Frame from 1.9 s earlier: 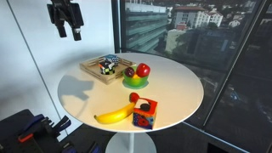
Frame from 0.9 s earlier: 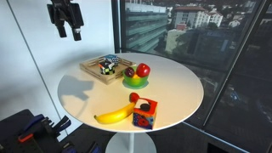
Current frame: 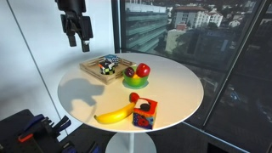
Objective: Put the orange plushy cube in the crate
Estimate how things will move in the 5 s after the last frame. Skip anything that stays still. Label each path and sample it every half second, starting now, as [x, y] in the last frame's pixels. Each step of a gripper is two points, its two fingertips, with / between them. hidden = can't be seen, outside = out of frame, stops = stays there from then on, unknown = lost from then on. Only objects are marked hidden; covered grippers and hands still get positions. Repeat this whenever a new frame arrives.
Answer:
gripper: [85, 52]/[74, 47] [96, 64]/[85, 58] [113, 73]/[99, 66] [120, 75]/[104, 69] [120, 76]/[104, 70] [130, 82]/[113, 75] [146, 87]/[127, 80] [155, 98]/[135, 90] [157, 105]/[136, 98] [160, 108]/[138, 103] [155, 109]/[135, 102]

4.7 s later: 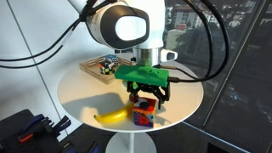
orange plush cube: [144, 112] [144, 111] [145, 109] [144, 94] [139, 70] [135, 55] [135, 55] [134, 55] [132, 47] [126, 46] [124, 48]
gripper: [159, 108]/[137, 102] [153, 110]/[136, 105] [151, 109]/[140, 105] [149, 93]/[140, 90] [143, 68]/[135, 67] [138, 52]/[130, 52] [138, 53]/[130, 53] [137, 53]/[129, 53] [135, 44]/[128, 44] [129, 44]/[122, 45] [125, 47]/[119, 48]

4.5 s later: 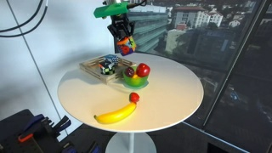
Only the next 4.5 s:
orange plush cube: [126, 46] [124, 48] [122, 50] [120, 56] [122, 63] stops
gripper: [129, 44]/[122, 44] [125, 47]/[119, 48] [123, 48]/[117, 49] [124, 48]/[114, 50] [128, 46]/[114, 48] [128, 49]/[114, 50] [122, 46]/[108, 46] [115, 39]/[99, 38] [107, 28]/[90, 27] [105, 20]/[90, 19]

